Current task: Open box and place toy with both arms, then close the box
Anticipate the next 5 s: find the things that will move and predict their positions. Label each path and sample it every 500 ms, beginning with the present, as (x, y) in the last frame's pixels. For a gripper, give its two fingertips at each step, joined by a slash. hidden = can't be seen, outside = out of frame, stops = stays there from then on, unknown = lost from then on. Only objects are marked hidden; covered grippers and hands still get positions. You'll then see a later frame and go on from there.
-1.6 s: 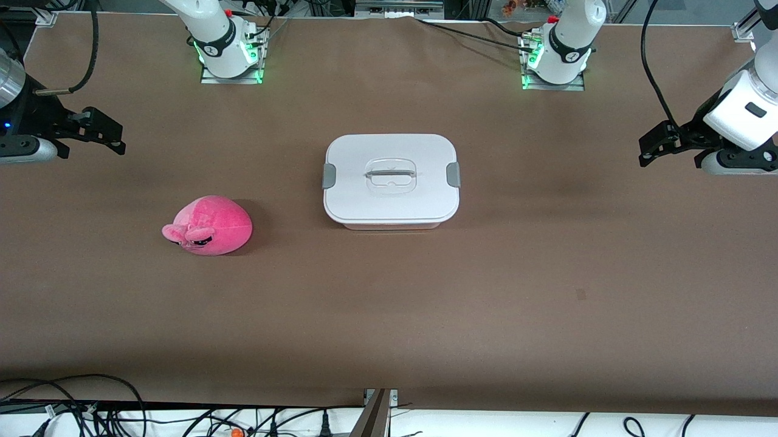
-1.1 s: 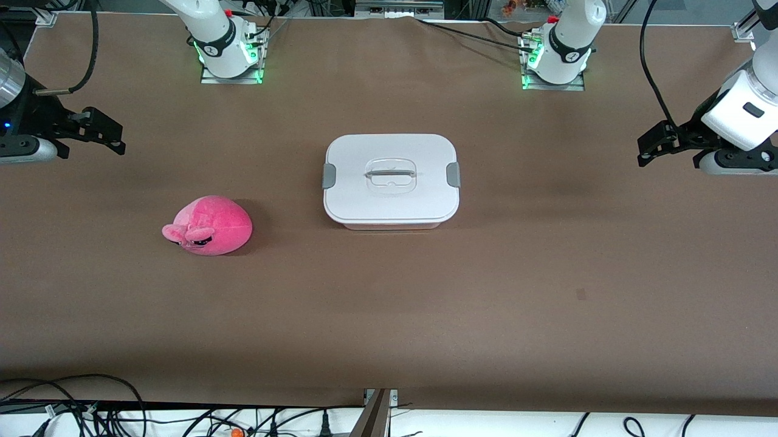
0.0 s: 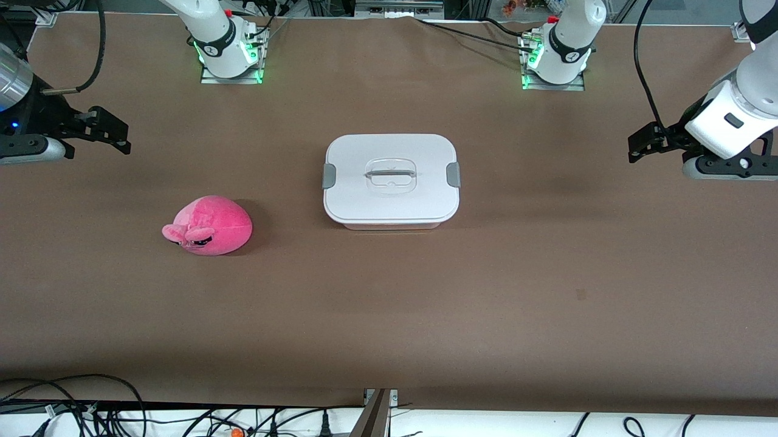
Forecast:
white box lid with handle: (391, 178) (391, 178) (391, 178) (391, 178) (391, 178) (391, 178) (391, 180) (438, 179) (521, 174) (586, 178) (624, 184)
pink plush toy: (210, 226) (210, 226) (210, 226) (210, 226) (210, 226) (210, 226) (212, 226) (210, 227) (207, 227) (248, 208) (299, 188)
robot's left gripper: (631, 158)/(681, 159) (567, 143)/(615, 152) (459, 124)/(492, 151) (416, 132)/(431, 166) (403, 154)/(413, 185) (403, 166)/(407, 180) (404, 173)/(405, 175) (406, 160)/(406, 163) (523, 161)/(524, 164) (636, 178)/(636, 181) (644, 181)/(645, 184)
robot's right gripper: (75, 154)/(127, 150) (87, 162)/(138, 158) (105, 183)/(152, 179) (136, 209)/(178, 206) (164, 215)/(201, 212) (179, 218)/(213, 216) (193, 221)/(205, 220) (197, 223)/(199, 223) (181, 224)/(184, 223) (217, 203)/(219, 201) (303, 165)/(304, 163)

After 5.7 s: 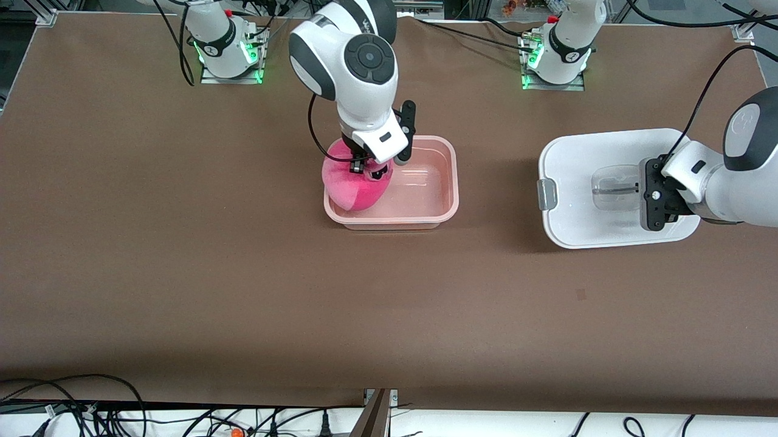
white box lid with handle: (619, 188) (619, 188) (619, 188) (619, 188) (617, 189) (542, 185) (449, 179) (394, 177) stops
pink plush toy: (357, 176) (365, 183) (373, 189) (386, 190) (393, 189) hidden hidden hidden hidden hidden hidden
robot's left gripper: (642, 186)/(642, 190) (642, 186)/(642, 190) (642, 186)/(642, 190) (642, 187)/(642, 190) (640, 187)/(640, 190) (591, 177)/(591, 180) (455, 160)/(454, 163) (407, 176)/(407, 179) stops
robot's right gripper: (358, 162)/(358, 160) (364, 173)/(364, 171) (375, 191)/(376, 185) (397, 205)/(405, 179) (352, 227)/(373, 197) (197, 243)/(236, 217) (108, 179)/(154, 167) (92, 140)/(143, 134) (90, 141)/(142, 135) (94, 147)/(145, 141) (93, 150)/(144, 144)

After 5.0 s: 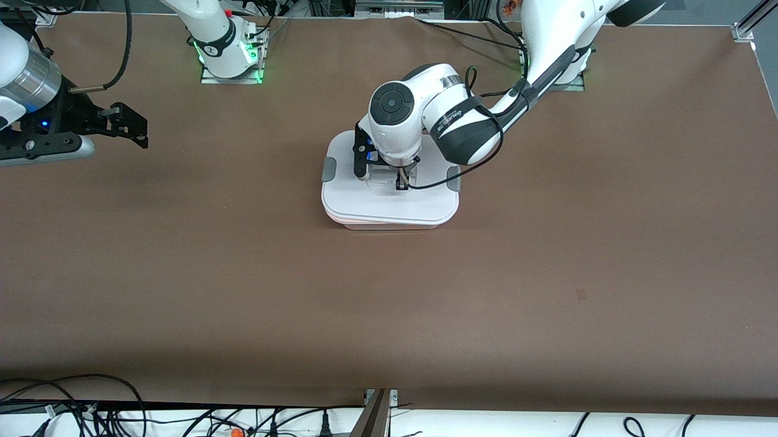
robot's left gripper: (405, 173)/(405, 176) (407, 172)/(407, 175) (409, 175)/(409, 177) (407, 173)/(407, 175) (406, 172)/(406, 175) (406, 172)/(406, 175) (406, 173)/(406, 176) (406, 175)/(406, 178) (411, 171)/(412, 189) (478, 153)/(493, 192) (589, 157)/(623, 194)

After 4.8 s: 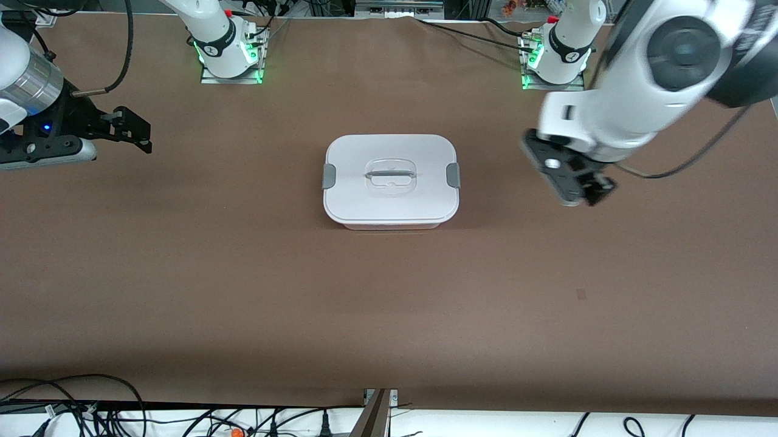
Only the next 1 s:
robot's left gripper: (547, 156)/(575, 195) (618, 172)/(658, 206) (630, 184)/(682, 184)

